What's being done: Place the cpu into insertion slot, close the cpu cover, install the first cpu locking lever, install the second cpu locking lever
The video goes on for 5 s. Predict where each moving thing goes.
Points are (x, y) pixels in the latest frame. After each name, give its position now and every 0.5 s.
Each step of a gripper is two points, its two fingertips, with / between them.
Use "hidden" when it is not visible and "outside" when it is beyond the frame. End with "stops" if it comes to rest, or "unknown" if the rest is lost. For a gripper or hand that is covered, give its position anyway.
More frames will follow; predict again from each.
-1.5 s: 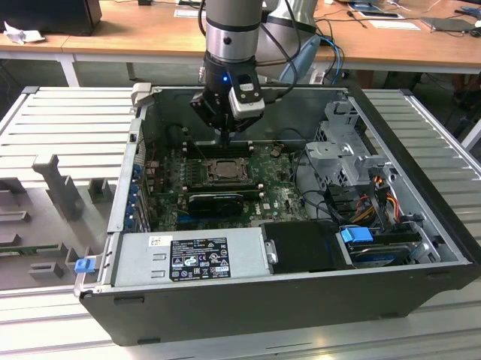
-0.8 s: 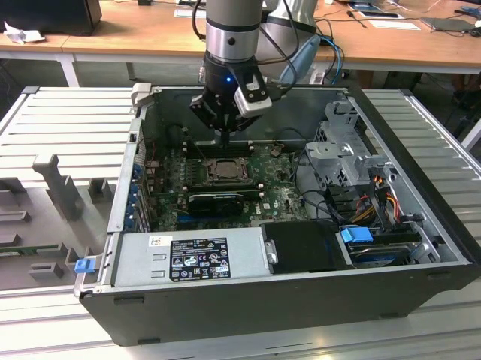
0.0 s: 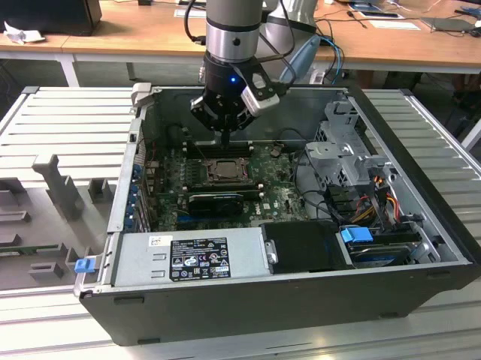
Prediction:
gripper: (225, 147)/(224, 147) (223, 147)/(223, 147) (214, 147)/(213, 147) (209, 148)/(209, 148) (204, 148)/(204, 148) (196, 150)/(196, 150) (191, 151)/(191, 151) (188, 151)/(188, 151) (186, 150)/(186, 150) stops

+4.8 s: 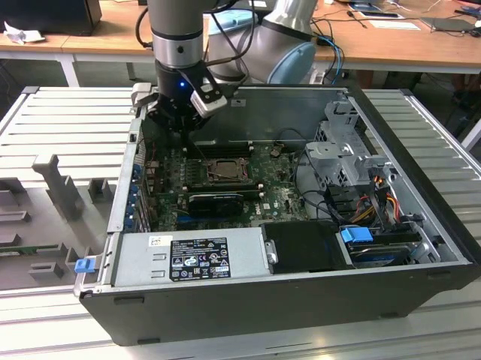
metal cpu locking lever: (198, 150) (200, 150) (202, 149) (203, 149) (205, 149) (206, 148) (207, 148) (209, 149) (212, 150) (216, 151) (219, 151)
gripper: (185, 147)/(185, 147) (189, 146)/(189, 146) (195, 146)/(195, 146) (198, 146)/(198, 146) (199, 146)/(199, 146) (201, 146)/(201, 146) (202, 146)/(202, 146) (204, 146)/(204, 146) (205, 146)/(205, 146) (208, 146)/(208, 146) (210, 146)/(210, 146)

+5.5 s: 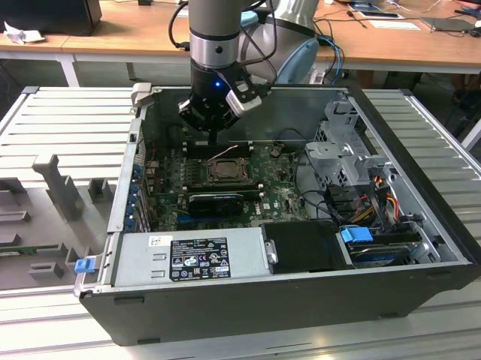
gripper: (212, 146)/(212, 146) (216, 145)/(215, 145) (216, 142)/(216, 142) (216, 144)/(216, 144) (217, 146)/(216, 146) (222, 149)/(222, 149) (225, 149)/(225, 149) (227, 150)/(226, 150) (230, 151)/(230, 151) (232, 154)/(232, 154) (233, 155)/(232, 155)

